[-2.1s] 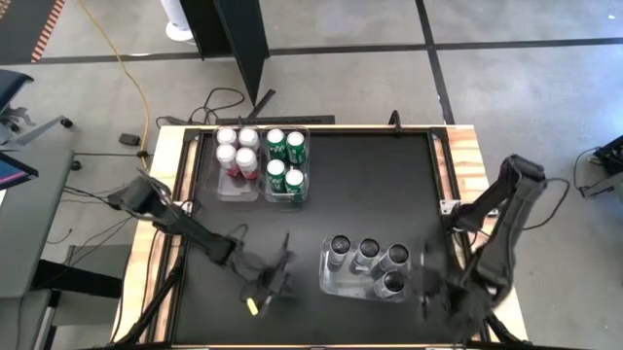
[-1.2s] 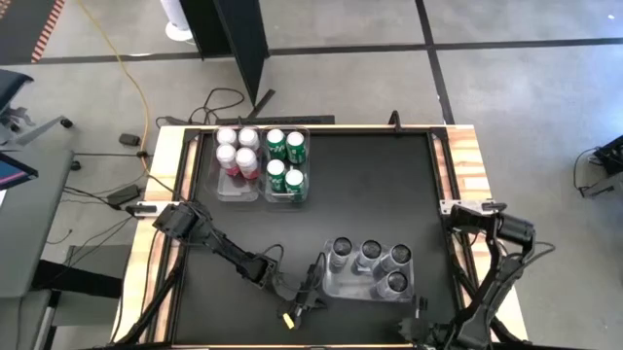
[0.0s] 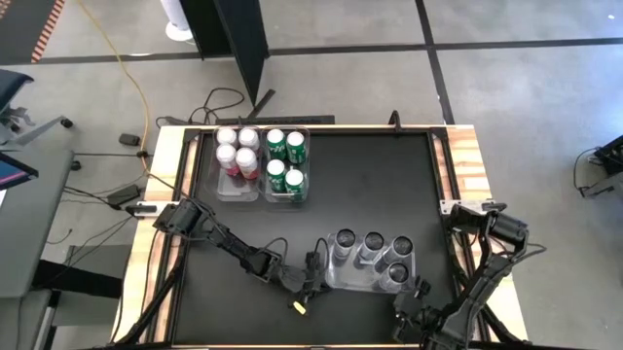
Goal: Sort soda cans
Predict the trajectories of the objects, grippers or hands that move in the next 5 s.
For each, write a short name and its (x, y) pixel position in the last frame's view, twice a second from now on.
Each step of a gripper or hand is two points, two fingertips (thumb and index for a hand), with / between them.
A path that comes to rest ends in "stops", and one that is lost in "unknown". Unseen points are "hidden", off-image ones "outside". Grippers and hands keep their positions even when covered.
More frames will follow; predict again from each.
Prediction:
clear bin of silver cans: (370, 263) (368, 251) (369, 243) (372, 238) (374, 233) (372, 229) (370, 224) (363, 210) (357, 197) (352, 184) (352, 183)
left gripper: (322, 254)/(326, 257) (322, 246)/(325, 248) (322, 240)/(326, 242) (325, 234)/(329, 236) (325, 230)/(329, 232) (321, 233)/(325, 234) (316, 234)/(319, 236) (307, 235)/(311, 237) (298, 236)/(302, 237) (291, 236)/(295, 237) (290, 235)/(293, 236)
right gripper: (401, 292)/(405, 290) (391, 285)/(396, 283) (386, 292)/(399, 289) (387, 297)/(406, 293) (388, 288)/(405, 284) (380, 272)/(396, 268) (373, 255)/(387, 252) (363, 238)/(374, 236) (353, 222)/(362, 220) (345, 209)/(351, 208) (356, 219)/(363, 216)

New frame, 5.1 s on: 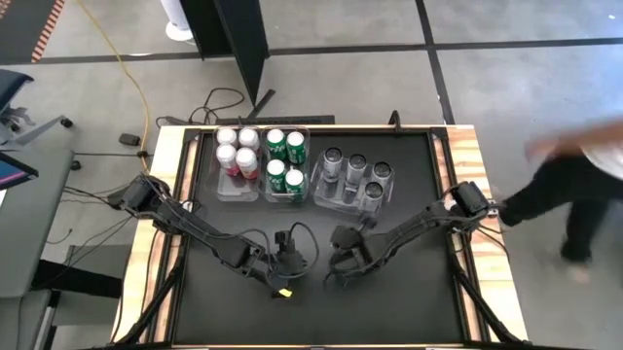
clear bin of silver cans: (352, 183) (352, 183) (352, 183) (354, 175) (355, 171) (355, 172) (355, 172) (355, 172) (355, 172) (351, 167) (347, 163)
left gripper: (289, 235)/(293, 236) (270, 231)/(294, 258) (240, 230)/(274, 251) stops
right gripper: (359, 221)/(366, 218) (341, 206)/(348, 205) (332, 193)/(339, 192) (328, 179)/(334, 178) (333, 180)/(339, 179) (352, 203)/(358, 204) (372, 227)/(377, 229) (391, 215)/(396, 219) (375, 204)/(380, 204) (366, 201)/(371, 199) (356, 197)/(361, 194)
person's hand: (527, 148)/(529, 159) (484, 94)/(488, 105) (438, 80)/(445, 90) (373, 42)/(380, 51) (334, 19)/(341, 27) outside outside outside outside outside outside

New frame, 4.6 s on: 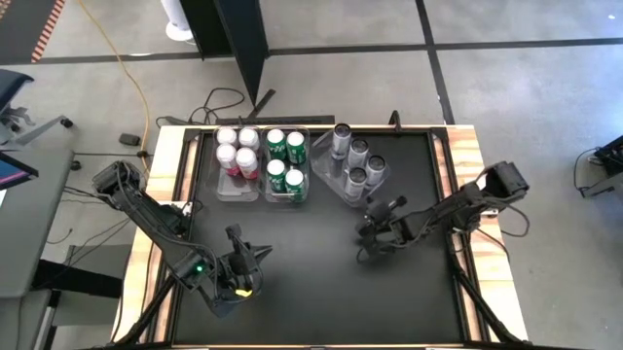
clear bin of silver cans: (350, 166) (347, 162) (344, 160) (342, 158) (342, 158) (342, 158) (342, 158) (342, 158) (338, 158) stops
right gripper: (365, 201)/(370, 198) (354, 195)/(359, 193) (351, 195)/(355, 193) (347, 196)/(352, 194) (350, 200)/(355, 197) (369, 208)/(374, 205) (369, 195)/(374, 193) (363, 191)/(368, 188) (358, 194)/(362, 191) (355, 196)/(360, 193) (351, 196)/(356, 193)

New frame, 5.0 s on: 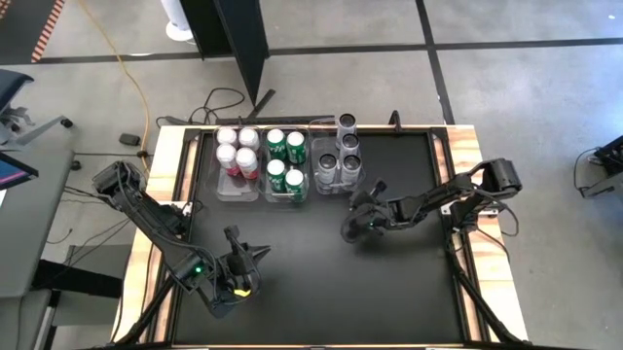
right gripper: (350, 196)/(355, 193) (347, 197)/(352, 194) (318, 203)/(323, 204) (347, 200)/(351, 198) (370, 178)/(373, 176) (363, 172)/(367, 170) (358, 174)/(362, 173) (352, 197)/(357, 195) (349, 203)/(354, 202) (368, 178)/(372, 175) (367, 163)/(369, 159)

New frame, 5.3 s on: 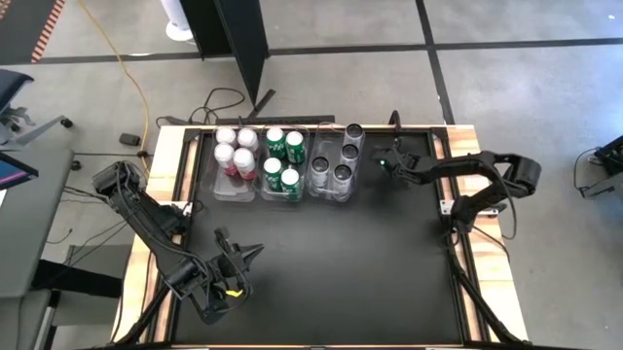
right gripper: (373, 152)/(376, 148) (364, 137)/(366, 133) (364, 142)/(365, 137) (369, 145)/(370, 140) (361, 150)/(363, 146) (353, 155)/(356, 151) (349, 157)/(353, 154) (348, 157)/(352, 154) (350, 161)/(354, 157) (355, 169)/(359, 165) (361, 177)/(364, 174)

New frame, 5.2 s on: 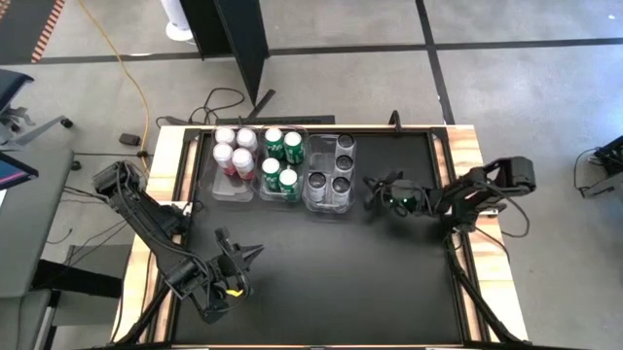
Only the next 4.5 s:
right gripper: (363, 180)/(366, 177) (358, 188)/(361, 185) (353, 196)/(357, 193) (350, 198)/(354, 195) (349, 194)/(353, 191) (349, 198)/(353, 196) (357, 196)/(361, 193) (369, 179)/(373, 177) (364, 173)/(367, 170) (354, 170)/(356, 166)

